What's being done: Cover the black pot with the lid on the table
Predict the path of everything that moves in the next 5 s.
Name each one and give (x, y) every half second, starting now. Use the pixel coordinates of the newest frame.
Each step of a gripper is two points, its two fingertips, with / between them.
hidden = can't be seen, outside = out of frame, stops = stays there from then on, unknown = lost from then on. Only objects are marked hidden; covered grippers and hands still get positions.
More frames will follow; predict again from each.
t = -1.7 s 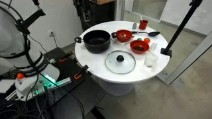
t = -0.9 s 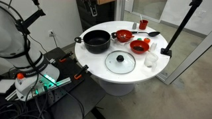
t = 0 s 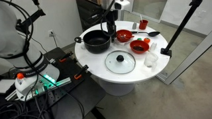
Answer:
glass lid with black knob: (120, 62) (120, 62) (120, 62) (120, 62) (120, 62) (120, 62) (120, 62) (120, 62) (120, 61) (119, 59) (121, 54)
gripper: (113, 43)/(110, 36) (117, 51)/(115, 44) (120, 54)/(119, 48) (119, 55)/(118, 49) (116, 57)/(115, 50) (116, 56)/(116, 50) (119, 58)/(119, 51) (121, 60)/(121, 55) (121, 59)/(121, 56) (119, 58)/(119, 55) (119, 55)/(119, 52)

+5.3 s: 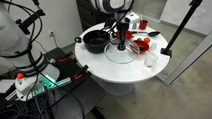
glass lid with black knob: (122, 51) (118, 37) (114, 23) (105, 25) (97, 32) (96, 33) (95, 35) (95, 35) (96, 35) stops
gripper: (122, 49)/(122, 45) (123, 33)/(122, 29) (117, 17)/(116, 15) (105, 22)/(104, 20) (98, 28)/(96, 26) (97, 29)/(96, 28) (95, 31)/(93, 30) (95, 31)/(93, 30) (98, 32)/(96, 30) stops

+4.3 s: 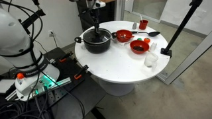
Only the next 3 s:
gripper: (98, 32)/(97, 31) (98, 32)/(97, 31) (98, 32)/(97, 31) (98, 33)/(96, 31) (97, 35)/(95, 33) (96, 37)/(94, 34) (96, 35)/(92, 33)

